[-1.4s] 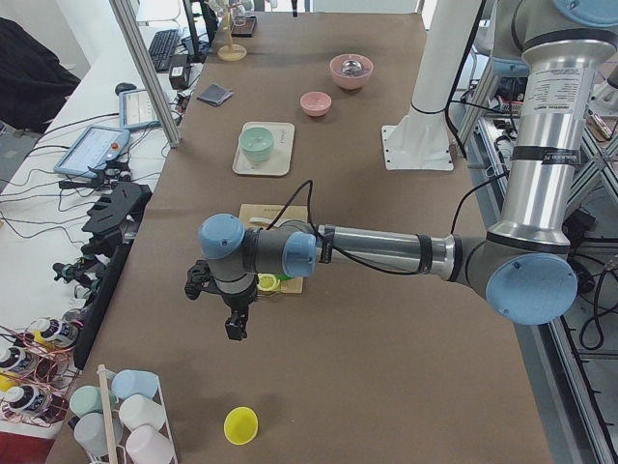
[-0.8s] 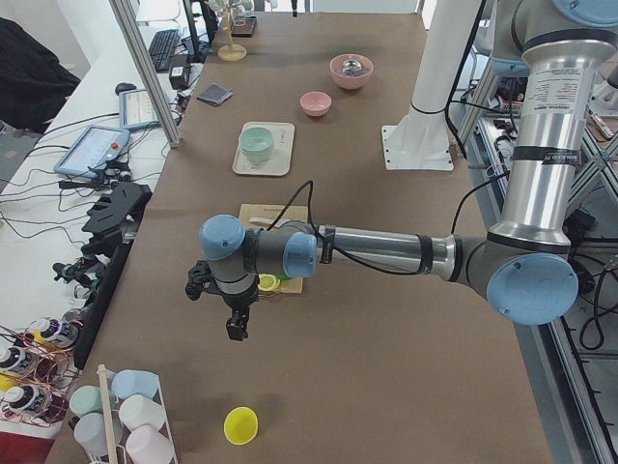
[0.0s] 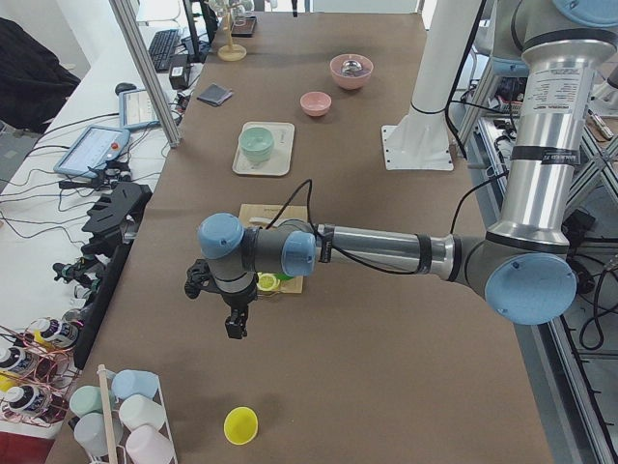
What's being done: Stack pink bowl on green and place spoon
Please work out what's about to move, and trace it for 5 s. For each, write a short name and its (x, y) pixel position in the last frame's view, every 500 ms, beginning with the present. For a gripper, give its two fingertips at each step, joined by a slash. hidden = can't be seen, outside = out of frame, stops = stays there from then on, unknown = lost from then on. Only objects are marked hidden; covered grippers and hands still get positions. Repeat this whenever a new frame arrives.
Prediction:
robot's left gripper: (243, 334)/(254, 301) (243, 334)/(253, 301) (243, 334)/(254, 301) (243, 333)/(253, 301) (242, 332)/(252, 300) (242, 332)/(252, 300) (241, 333)/(252, 300) (242, 333)/(252, 300) (239, 329)/(250, 297) (227, 311)/(240, 280) (221, 297)/(236, 268)
robot's right gripper: (297, 17)/(297, 10) (296, 17)/(296, 10) (296, 16)/(296, 9) (296, 16)/(296, 9) (296, 16)/(296, 10) (296, 16)/(296, 9) (295, 16)/(295, 9) (295, 16)/(295, 9) (292, 18)/(291, 11) (281, 28)/(281, 21) (275, 42)/(275, 35)

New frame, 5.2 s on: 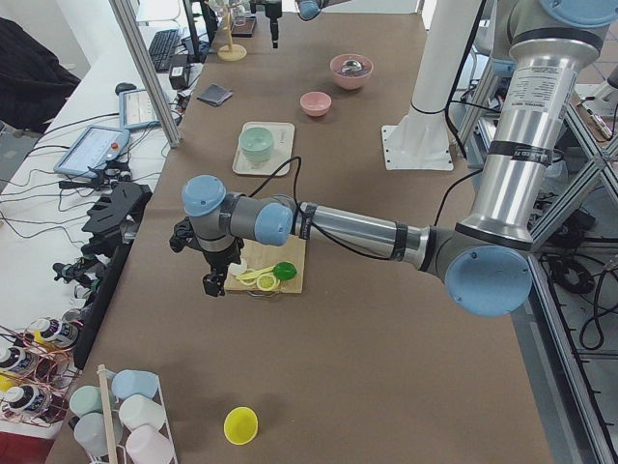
small pink bowl: (316, 103) (316, 103) (316, 103) (315, 102) (313, 101) (308, 97) (297, 92) (292, 92) (288, 93) stops
robot's left gripper: (221, 291)/(237, 263) (222, 282)/(236, 255) (224, 280)/(237, 254) (224, 279)/(236, 252) (223, 279)/(236, 252) (226, 274)/(239, 248) (235, 239)/(245, 216) (246, 224)/(256, 203) (254, 224)/(263, 205) (258, 226)/(266, 208) (261, 227)/(267, 213)
robot's right gripper: (276, 50)/(275, 44) (284, 73)/(279, 67) (298, 93)/(291, 87) (308, 100)/(302, 96) (308, 100)/(307, 99) (304, 93)/(304, 93) (295, 88)/(294, 88) (289, 88)/(289, 88) stops

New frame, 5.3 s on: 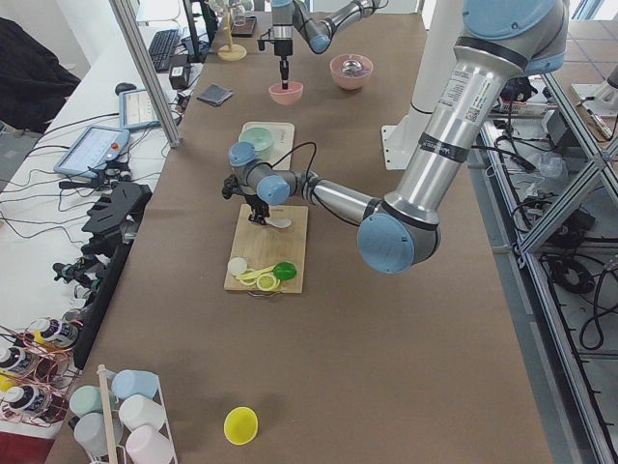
small pink bowl: (286, 93) (286, 93) (272, 102) (256, 113) (256, 119) (256, 125) (256, 126) hidden hidden hidden hidden
white spoon: (273, 222) (273, 220) (265, 206) (256, 191) (255, 191) (255, 192) (255, 192) (253, 181) (249, 166) (246, 151) (249, 143)
robot's left gripper: (262, 227)/(268, 215) (263, 218)/(265, 215) (250, 200)/(251, 196) (245, 193)/(246, 189) (245, 194)/(246, 190) (245, 195)/(246, 190) (244, 194)/(245, 189) (244, 194)/(245, 189) (242, 191)/(243, 187) (240, 160)/(241, 156) (236, 135)/(237, 131)
robot's right gripper: (285, 89)/(284, 89) (284, 88)/(284, 88) (276, 89)/(276, 89) (255, 111)/(255, 110) (253, 122)/(253, 122) (257, 121)/(257, 121) (257, 121)/(257, 120) (255, 121)/(256, 120) (254, 121)/(257, 117) (252, 114)/(256, 110) (252, 101)/(256, 98)

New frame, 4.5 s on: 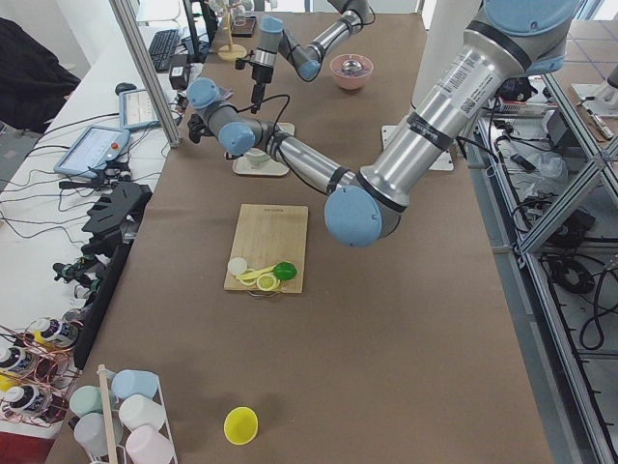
white spoon: (246, 151) (249, 143) (253, 135) stops
robot's left gripper: (240, 160)/(241, 156) (236, 135)/(237, 131) (247, 128)/(248, 125) (249, 128)/(251, 120) (234, 130)/(238, 110) (201, 148)/(207, 125) (186, 197)/(198, 173) (192, 230)/(204, 204) (202, 272)/(213, 242) (215, 316)/(227, 282) (226, 332)/(238, 297)
robot's right gripper: (252, 114)/(256, 110) (253, 101)/(256, 98) (253, 99)/(257, 97) (253, 99)/(257, 97) (253, 99)/(257, 96) (255, 79)/(258, 78) (257, 48)/(259, 46) (273, 30)/(273, 25) (288, 20)/(286, 9) (302, 19)/(300, 9) (303, 22)/(301, 13)

